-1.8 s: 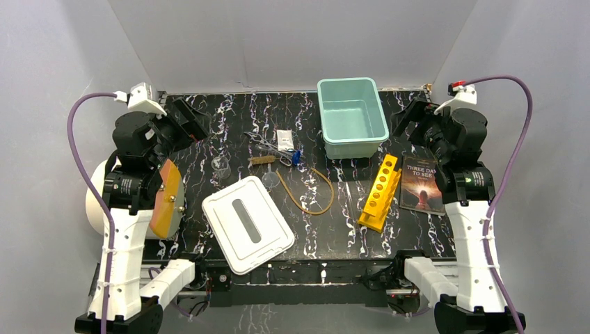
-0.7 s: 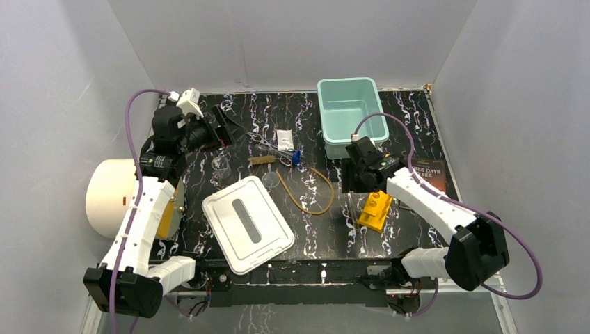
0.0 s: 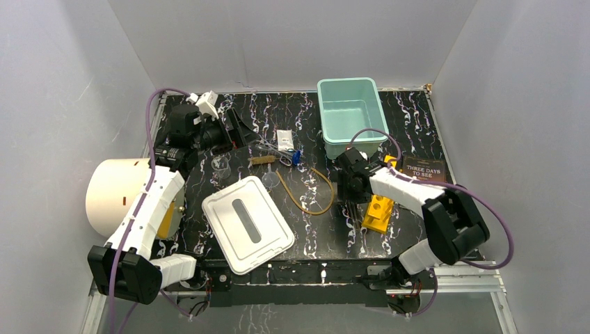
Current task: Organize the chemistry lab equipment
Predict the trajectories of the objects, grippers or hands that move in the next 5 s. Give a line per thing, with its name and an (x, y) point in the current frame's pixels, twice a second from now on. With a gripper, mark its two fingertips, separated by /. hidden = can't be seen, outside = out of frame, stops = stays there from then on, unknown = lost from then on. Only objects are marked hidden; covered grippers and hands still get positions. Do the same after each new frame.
glass test tube: (351, 206) (351, 206) (349, 207) (343, 209) (337, 211) (333, 211) (329, 208) (325, 206) (332, 178) (335, 167) (336, 166)
robot's left gripper: (239, 141)/(258, 135) (239, 142)/(258, 134) (252, 158)/(270, 150) (301, 195)/(321, 193) (322, 212)/(337, 212) (332, 209)/(340, 208) (335, 209)/(338, 209) (329, 206)/(331, 207) (329, 183)/(331, 185) stops
robot's right gripper: (342, 201)/(358, 201) (344, 199)/(356, 200) (346, 198)/(352, 198) (341, 187)/(347, 188) (335, 190)/(341, 192) (333, 192)/(338, 194) (330, 191)/(340, 195) (341, 168)/(359, 176) (337, 145)/(354, 153) (336, 147)/(347, 155) (334, 154)/(343, 160)

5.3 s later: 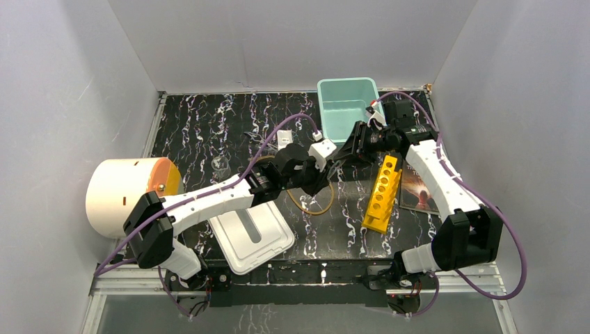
glass test tube: (336, 165) (337, 164) (337, 164) (352, 157) (373, 148) (393, 146) (397, 150) (398, 151) (397, 155) (395, 157) (394, 159)
robot's left gripper: (327, 180)/(329, 183) (327, 181)/(329, 183) (327, 181)/(329, 184) (317, 167)/(335, 183) (290, 156)/(313, 161) (285, 164)/(308, 167) (284, 168)/(307, 170) (283, 169)/(307, 171) stops
robot's right gripper: (334, 157)/(341, 162) (332, 155)/(341, 161) (335, 159)/(339, 162) (340, 153)/(344, 155) (368, 135)/(374, 136) (395, 129)/(402, 129) (398, 136)/(405, 137) (400, 133)/(407, 135) (399, 141)/(405, 142) (395, 148)/(401, 149) (393, 152)/(399, 153)

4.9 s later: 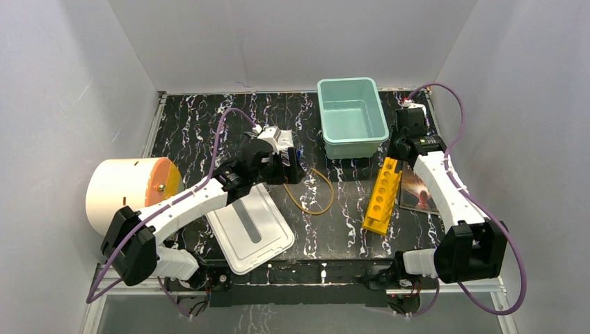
clear funnel: (270, 177) (270, 177) (270, 177) (270, 177) (270, 177) (270, 177) (270, 177) (270, 176) (287, 154) (322, 108) (339, 122)
robot's left gripper: (282, 173)/(305, 173) (281, 170)/(304, 171) (278, 170)/(302, 169) (257, 168)/(282, 161) (234, 168)/(257, 155) (221, 171)/(243, 156) (211, 176)/(232, 158) (214, 179)/(234, 163) (223, 175)/(245, 160) (235, 150)/(257, 136) (242, 146)/(264, 134)
robot's right gripper: (393, 152)/(399, 153) (390, 154)/(401, 156) (386, 134)/(410, 140) (369, 116)/(391, 118) (305, 171)/(322, 165) (283, 189)/(299, 182) (265, 174)/(275, 170) (267, 166)/(269, 165) (276, 146)/(278, 145) (341, 93)/(343, 93) (345, 117)/(347, 117)

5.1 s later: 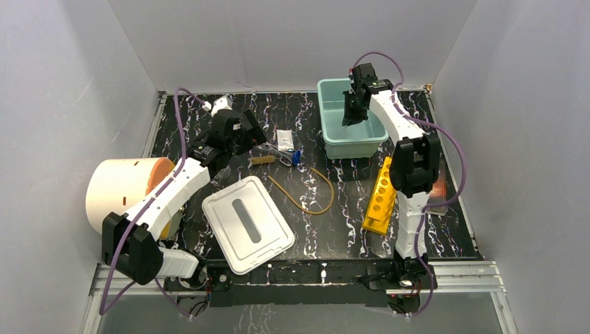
clear funnel: (344, 125) (338, 130) (336, 135) (336, 135) (336, 135) hidden hidden hidden hidden hidden hidden
glass beaker: (220, 166) (220, 166) (220, 166) (220, 166) (220, 166) (221, 166) (224, 167) (239, 153) (257, 140) (263, 141) (265, 143)
robot's left gripper: (242, 143)/(265, 132) (242, 142)/(265, 132) (241, 142)/(264, 132) (236, 144)/(258, 131) (207, 162)/(224, 148) (207, 169)/(215, 163) (216, 168)/(216, 168) (235, 151)/(235, 151) (253, 140)/(253, 140) (260, 137)/(260, 137) (262, 138)/(262, 138)
robot's right gripper: (344, 123)/(346, 123) (334, 130)/(336, 130) (334, 133)/(341, 133) (331, 110)/(344, 110) (291, 129)/(304, 127) (276, 144)/(288, 140) (275, 142)/(288, 138) (262, 139)/(276, 136) (264, 139)/(279, 133) (266, 132)/(282, 128) (271, 137)/(279, 135)

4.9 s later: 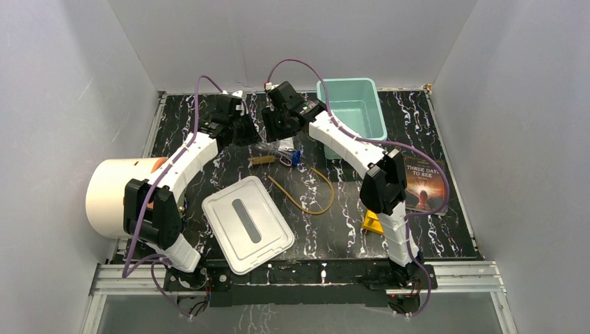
glass beaker: (265, 143) (267, 144) (270, 144) (292, 115) (331, 96) (338, 108) (333, 115) (332, 116) (332, 116) hidden hidden
robot's left gripper: (261, 139)/(261, 139) (264, 143)/(264, 143) (265, 142)/(268, 141) (260, 136)/(273, 132) (249, 121)/(267, 115) (250, 131)/(268, 125) (254, 142)/(272, 135) (253, 140)/(272, 134) (251, 140)/(271, 135) (242, 144)/(262, 135) (230, 155)/(244, 144)
robot's right gripper: (268, 139)/(279, 136) (273, 141)/(281, 139) (280, 141)/(282, 141) (285, 136)/(288, 135) (311, 96)/(313, 96) (350, 94)/(352, 95) (339, 104)/(341, 104) (335, 108)/(338, 108) (332, 103)/(340, 105) (333, 99)/(349, 99) (281, 126)/(296, 118)

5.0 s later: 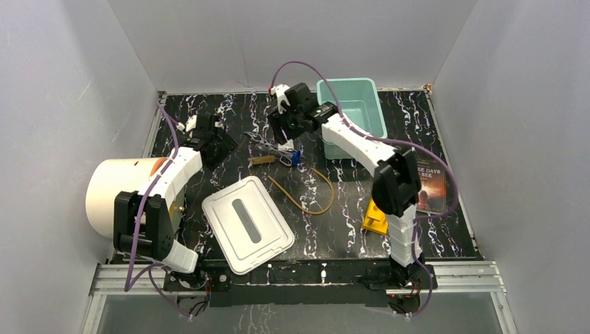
graduated cylinder with blue base: (280, 153) (280, 153) (280, 153) (280, 152) (281, 149) (303, 120) (330, 84) (340, 109) (345, 124) (341, 124) (340, 123)
robot's left gripper: (222, 160)/(235, 148) (220, 161)/(234, 147) (221, 161)/(235, 147) (222, 162)/(236, 148) (222, 162)/(237, 148) (228, 153)/(244, 139) stops
robot's right gripper: (275, 139)/(289, 131) (275, 153)/(285, 145) (279, 157)/(287, 150) (282, 161)/(288, 155) (284, 156)/(288, 152) (288, 136)/(293, 132) (340, 96)/(348, 94) (348, 114)/(354, 115) (338, 135)/(344, 135) (333, 137)/(338, 137) (330, 136)/(335, 137)

